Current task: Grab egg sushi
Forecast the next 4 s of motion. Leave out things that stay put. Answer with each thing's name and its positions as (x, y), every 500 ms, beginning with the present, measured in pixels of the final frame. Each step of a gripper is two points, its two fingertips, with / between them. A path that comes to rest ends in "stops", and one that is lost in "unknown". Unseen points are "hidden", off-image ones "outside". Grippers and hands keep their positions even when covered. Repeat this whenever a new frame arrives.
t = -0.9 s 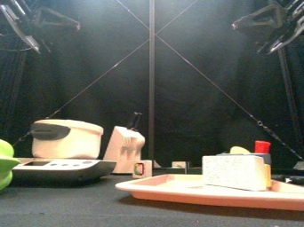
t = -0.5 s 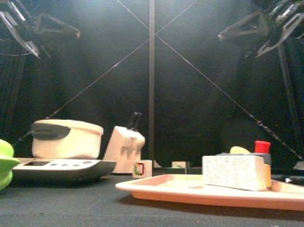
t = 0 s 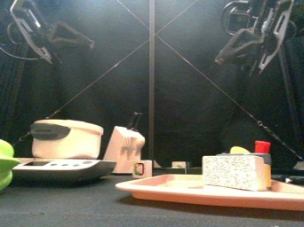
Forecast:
egg sushi toy: (236, 173) (236, 173) (236, 173) (236, 173) (236, 173) (236, 173) (236, 173) (236, 173) (230, 170)
robot's left gripper: (87, 44)/(87, 43) (99, 56)/(98, 53) (96, 61)/(95, 57) (95, 61)/(94, 58) (94, 62)/(93, 59) (94, 63)/(93, 59) (93, 64)/(92, 61) (93, 64)/(92, 61) (93, 66)/(93, 62)
robot's right gripper: (225, 57)/(225, 57) (241, 74)/(241, 74) (249, 87)/(250, 87) (241, 98)/(245, 105) (229, 107)/(234, 120) (232, 131)/(242, 144) (240, 145)/(251, 155) (239, 151)/(250, 160) (236, 151)/(244, 157)

